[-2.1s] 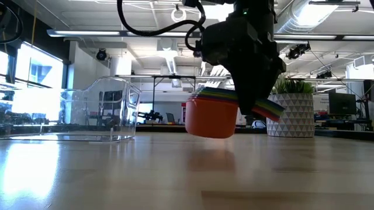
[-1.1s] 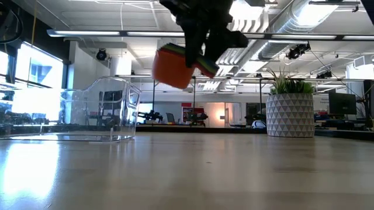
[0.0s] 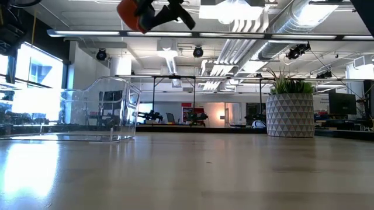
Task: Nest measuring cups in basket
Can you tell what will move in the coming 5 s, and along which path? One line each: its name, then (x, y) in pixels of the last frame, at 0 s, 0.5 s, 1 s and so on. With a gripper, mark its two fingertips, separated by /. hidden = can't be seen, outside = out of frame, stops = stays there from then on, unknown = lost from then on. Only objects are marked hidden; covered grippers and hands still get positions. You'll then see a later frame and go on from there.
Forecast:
stack of colorful measuring cups: (135, 13) (136, 2) (121, 18) (101, 41) (96, 43) (101, 31) (106, 22) (108, 24) (108, 25) (110, 27) (112, 28)
robot's left gripper: outside outside outside outside outside outside (7, 24)/outside outside (7, 36)/outside (16, 41)/(1, 24) (37, 9)/outside
robot's right gripper: (136, 18)/(145, 27) outside/(135, 8) outside/(120, 10) (97, 43)/(106, 52) (95, 51)/(105, 61) (104, 18)/(112, 27) (110, 28)/(118, 37) (111, 29)/(119, 38) (112, 30)/(120, 39) (114, 32)/(121, 41) (115, 33)/(122, 41)

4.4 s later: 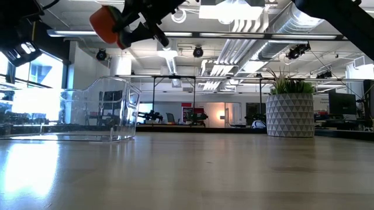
stack of colorful measuring cups: (109, 26) (112, 28) (114, 29) (116, 30) (118, 31) (119, 31) (118, 31) (118, 31) (120, 32) (125, 36) (131, 38)
clear plastic basket: (69, 111) (69, 111) (69, 111) (69, 111) (69, 111) (69, 111) (69, 111) (69, 111) (72, 111) (77, 111) (83, 111)
robot's left gripper: (15, 39)/outside (34, 18)/(16, 1) (62, 4)/outside (79, 57)/(75, 50) (71, 66)/(72, 63) (52, 78)/(57, 78) (38, 85)/(43, 87) (33, 92)/(37, 94) (33, 96)/(36, 99) (45, 103)/(48, 104) (56, 109)/(60, 110)
robot's right gripper: (114, 32)/(121, 40) (115, 33)/(122, 41) (117, 34)/(124, 42) (122, 37)/(129, 44) (123, 37)/(129, 45) (122, 37)/(129, 44) (122, 37)/(129, 44) (122, 36)/(128, 44) (123, 36)/(129, 44) (128, 41)/(134, 48) (131, 44)/(137, 51)

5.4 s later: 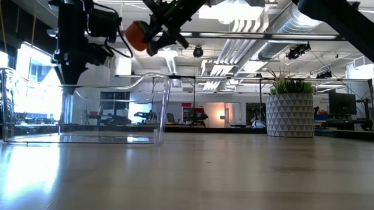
stack of colorful measuring cups: (140, 37) (140, 27) (119, 25) (104, 51) (107, 84) (110, 102) (108, 106) (108, 114) (109, 115) stops
robot's left gripper: (69, 95)/(72, 95) (69, 67)/(72, 67) (66, 52)/(70, 51) (71, 47)/(75, 45) (71, 47)/(75, 45) (71, 47)/(75, 45) (71, 47)/(75, 44) (71, 47)/(75, 44) (71, 47)/(75, 45) (70, 45)/(74, 42) (82, 20)/(84, 14)
robot's right gripper: (142, 42)/(148, 48) (144, 33)/(150, 39) (128, 25)/(135, 33) (114, 59)/(122, 66) (124, 93)/(130, 97) (131, 111)/(137, 114) (131, 113)/(136, 116) (130, 113)/(137, 116) (128, 112)/(137, 117) (123, 92)/(135, 102) (119, 25)/(131, 40)

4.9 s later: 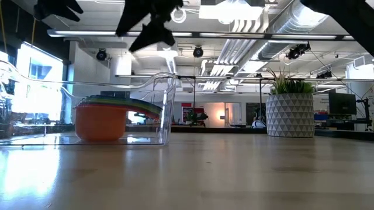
stack of colorful measuring cups: (110, 117) (110, 117) (110, 117) (110, 117) (110, 117) (110, 117) (107, 117) (86, 116) (66, 116) (61, 116) (61, 116)
clear plastic basket: (84, 110) (84, 110) (84, 110) (84, 110) (84, 110) (84, 110) (80, 110) (66, 110) (57, 110) stops
robot's left gripper: (81, 23)/(83, 17) (93, 23)/(93, 14) (102, 41)/(101, 34) (104, 48)/(103, 41) (105, 45)/(103, 37) (105, 45)/(103, 37) (105, 46)/(103, 38) (105, 49)/(102, 42) (105, 49)/(102, 42) (105, 49)/(102, 42) (103, 47)/(99, 40)
robot's right gripper: (118, 41)/(131, 55) outside outside (167, 2)/(178, 13) (183, 50)/(199, 55) (185, 85)/(205, 90) (179, 102)/(201, 110) (152, 92)/(174, 106) (128, 94)/(151, 112) (130, 92)/(152, 108) (176, 56)/(192, 67)

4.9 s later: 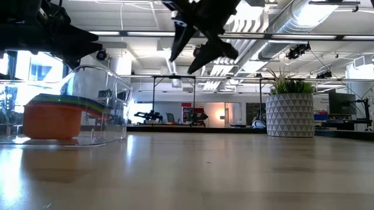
robot's left gripper: (103, 47)/(100, 39) (101, 57)/(98, 51) (103, 58)/(100, 51) (104, 62)/(104, 56) stops
robot's right gripper: (169, 64)/(185, 76) (196, 11)/(204, 23) (246, 14)/(249, 28) (273, 31)/(270, 46) (285, 39)/(280, 56) (293, 49)/(285, 65) (294, 63)/(287, 78) stops

